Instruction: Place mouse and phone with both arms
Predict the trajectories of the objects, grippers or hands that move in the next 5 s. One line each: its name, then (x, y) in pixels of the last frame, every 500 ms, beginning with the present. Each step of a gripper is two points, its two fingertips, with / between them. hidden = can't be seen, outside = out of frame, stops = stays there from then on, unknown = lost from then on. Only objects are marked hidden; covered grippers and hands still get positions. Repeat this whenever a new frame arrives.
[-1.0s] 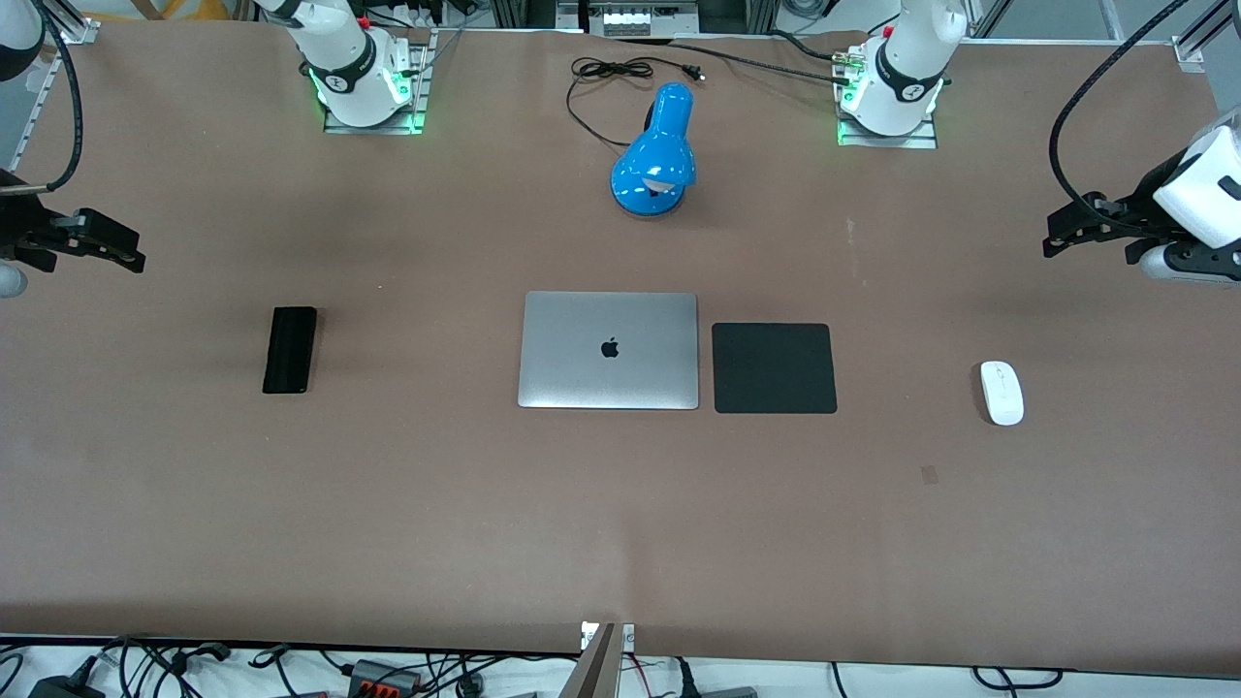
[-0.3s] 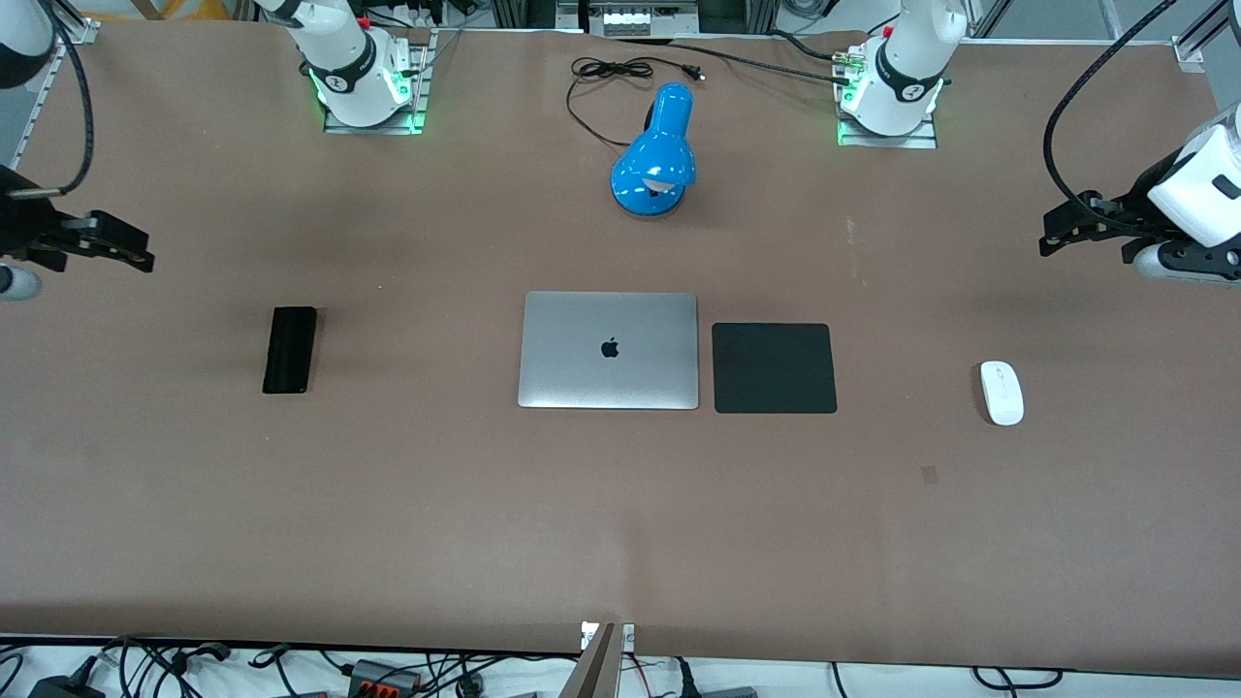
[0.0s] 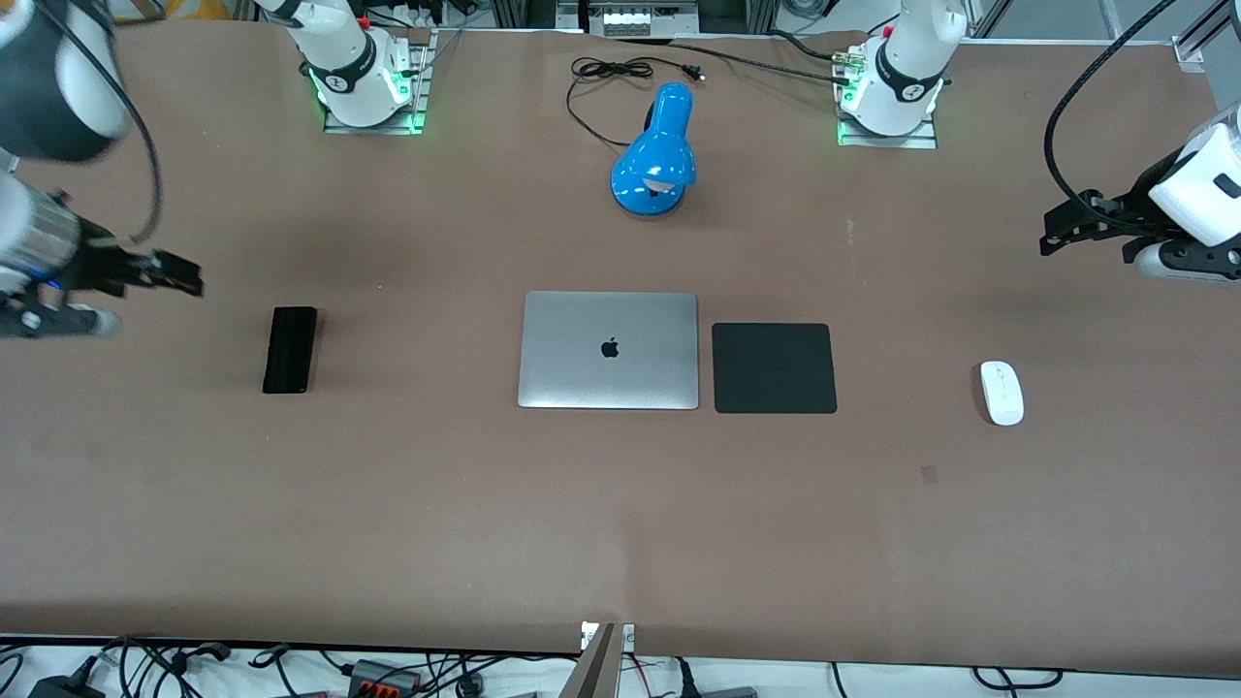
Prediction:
black phone: (291, 349) (291, 349) (291, 349) (291, 349) (291, 349) (291, 349) (293, 351) (346, 355) (418, 347) (453, 345) (462, 345)
white computer mouse: (1001, 392) (1001, 392) (1001, 392) (1001, 392) (1001, 392) (1003, 394) (1008, 396) (1027, 391) (972, 368) (864, 359) (785, 365)
robot's left gripper: (1044, 249)/(1120, 257) (1030, 259)/(1102, 266) (1076, 316)/(1141, 316) (1043, 396)/(1100, 399) (985, 408)/(1037, 412) (985, 403)/(1020, 406) (990, 408)/(1023, 411) (1026, 398)/(1064, 403) (971, 379)/(1011, 385) (826, 368)/(864, 368) (763, 375)/(797, 375)
robot's right gripper: (126, 290)/(196, 289) (202, 330)/(261, 328) (250, 350)/(303, 348) (266, 353)/(316, 351) (265, 344)/(314, 343) (271, 345)/(317, 344) (274, 348)/(313, 347) (330, 354)/(371, 350) (403, 340)/(442, 338) (438, 341)/(476, 340) (440, 342)/(484, 341)

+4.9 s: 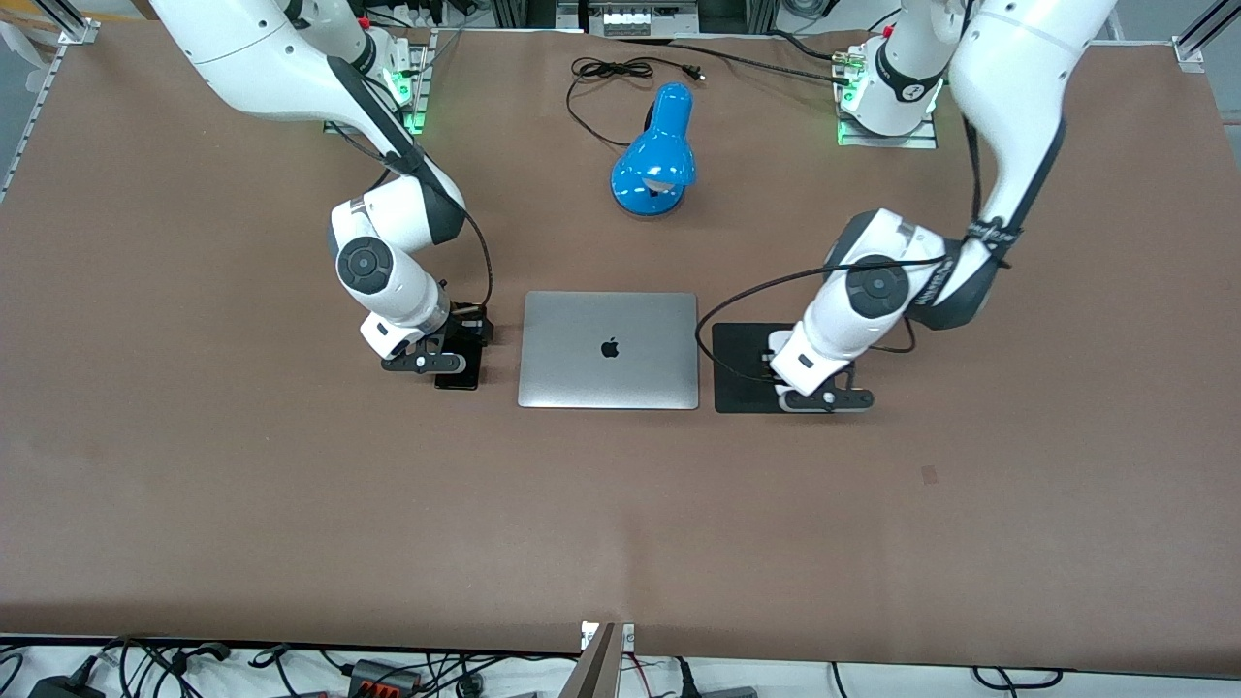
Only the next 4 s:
robot's left gripper: (772, 376)/(806, 376) (764, 378)/(797, 378) (754, 385)/(797, 385) (815, 380)/(876, 380) (930, 320)/(1010, 312) (1022, 270)/(1097, 271) (1044, 246)/(1125, 256) stops
robot's right gripper: (442, 341)/(482, 341) (407, 356)/(457, 358) (246, 351)/(309, 350) (97, 305)/(171, 306) (82, 280)/(157, 283) (70, 282)/(148, 284) stops

